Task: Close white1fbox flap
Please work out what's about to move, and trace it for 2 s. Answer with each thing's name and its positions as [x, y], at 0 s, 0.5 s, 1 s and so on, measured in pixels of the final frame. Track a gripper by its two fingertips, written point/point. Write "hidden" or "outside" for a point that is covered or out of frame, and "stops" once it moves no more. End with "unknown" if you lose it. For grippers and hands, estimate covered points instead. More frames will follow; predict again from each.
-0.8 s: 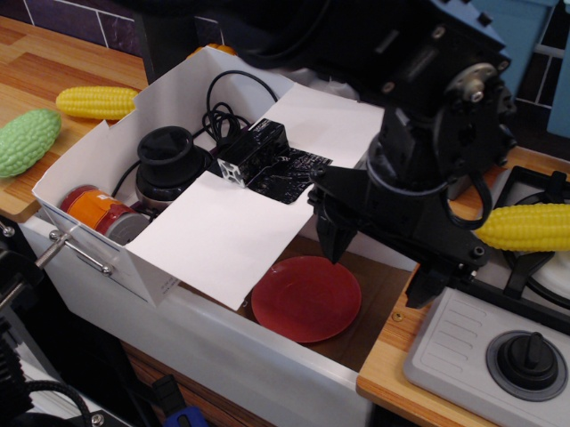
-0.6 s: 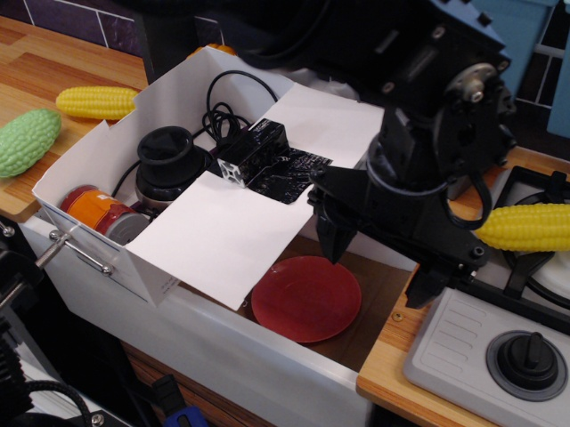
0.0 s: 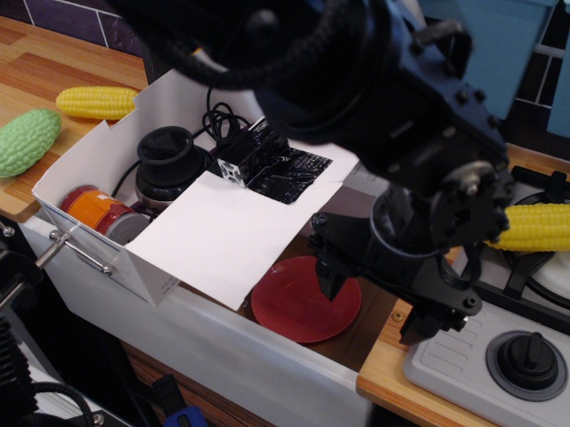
white box flap: [265, 190] [263, 186] [253, 167] [219, 140] [178, 111]
black gripper: [330, 299]/[404, 342] [305, 277]/[369, 332] [270, 218]/[329, 282] [198, 171]/[248, 244] [108, 156]/[147, 222]

